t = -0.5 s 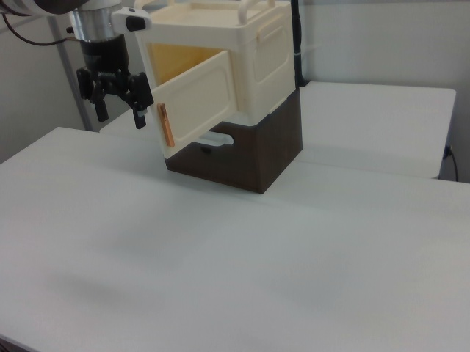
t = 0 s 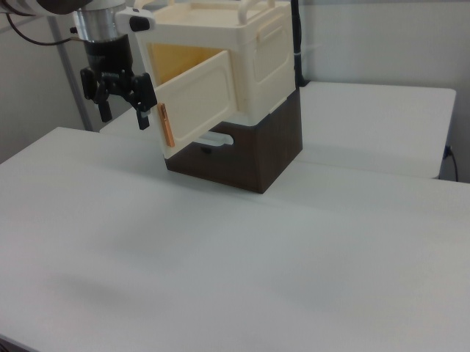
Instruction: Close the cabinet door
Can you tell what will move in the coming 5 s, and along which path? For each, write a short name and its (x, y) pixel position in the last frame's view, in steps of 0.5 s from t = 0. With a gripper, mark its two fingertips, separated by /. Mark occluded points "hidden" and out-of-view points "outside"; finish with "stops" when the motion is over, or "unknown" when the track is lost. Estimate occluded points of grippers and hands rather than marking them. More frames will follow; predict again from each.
cream cabinet door with orange handle: (195, 102) (195, 102) (195, 102) (195, 102) (195, 102) (192, 100) (187, 98) (184, 95) (187, 87) (189, 80) (192, 77)
gripper: (144, 128)/(110, 122) (144, 128)/(110, 121) (143, 129)/(112, 124) (132, 132)/(124, 131) (148, 139)/(144, 140) (193, 123)/(189, 124) (191, 116)/(188, 118) (177, 105)/(175, 105) (154, 93)/(153, 94) (154, 84)/(153, 84) (164, 76)/(163, 76)

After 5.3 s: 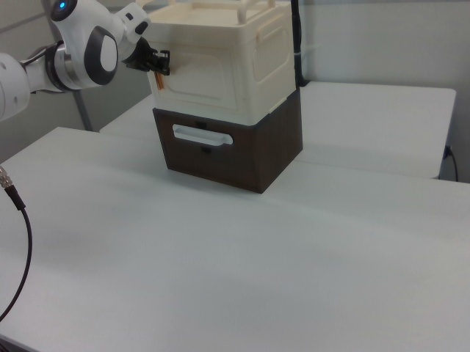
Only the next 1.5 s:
gripper: (169, 72)/(168, 72) (165, 79)/(164, 79) (148, 107)/(138, 106) (133, 127)/(101, 122)

